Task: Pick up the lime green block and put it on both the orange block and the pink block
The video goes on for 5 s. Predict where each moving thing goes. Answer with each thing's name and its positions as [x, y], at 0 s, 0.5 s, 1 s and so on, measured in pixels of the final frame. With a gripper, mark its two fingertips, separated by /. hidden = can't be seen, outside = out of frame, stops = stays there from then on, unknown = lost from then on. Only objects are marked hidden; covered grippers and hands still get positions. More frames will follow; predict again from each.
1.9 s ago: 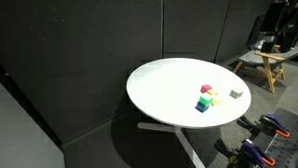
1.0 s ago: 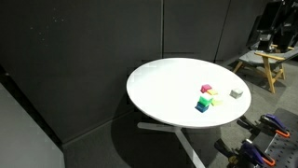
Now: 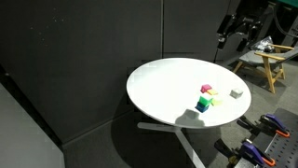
gripper: [239, 52]/[221, 50] [233, 57]/[216, 57] [231, 64]/[214, 65] [230, 67]/[215, 69] [230, 68]/[215, 70] [226, 70]/[211, 73] [225, 74]/[212, 77] [227, 81]/[215, 85] [226, 85]/[214, 89] [224, 87]/[212, 91] [222, 88]/[210, 92]

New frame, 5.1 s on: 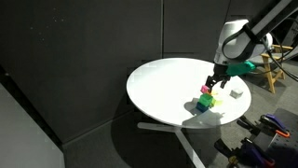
green block: [206, 99] [206, 99] [206, 99] [206, 99] [206, 99] [206, 99] [206, 99] [206, 99] [206, 99] [208, 98] [210, 95]
gripper: [222, 88]/[210, 92] [219, 89]/[208, 94] [218, 92]/[207, 97] [216, 93]/[205, 98] [215, 94]/[204, 99] [216, 94]/[205, 99] [215, 95]/[204, 100] [214, 97]/[205, 101] [212, 99]/[205, 102] [213, 99]/[206, 101] [215, 94]/[208, 97]

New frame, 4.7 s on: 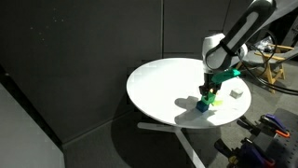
green block: [208, 98] [212, 93] [215, 89] [218, 86] [218, 83] [216, 82] [215, 82] [214, 83] [213, 84] stops
gripper: [214, 97]/[207, 100] [217, 92]/[209, 95] [222, 88]/[214, 91] [225, 86]/[217, 88] [224, 84]/[216, 85] [222, 82]/[214, 83] [220, 82]/[212, 83] [219, 83]/[211, 84] stops

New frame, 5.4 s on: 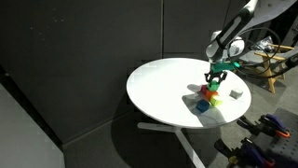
gripper: [218, 86]/[211, 87] [221, 84]/[208, 86] [220, 83]/[207, 84] [219, 79]/[206, 81] [221, 78]/[208, 80] [225, 78]/[212, 81] [229, 76]/[216, 80] [233, 74]/[218, 78] [235, 72]/[220, 76] [238, 71]/[224, 75] [244, 70]/[229, 74]

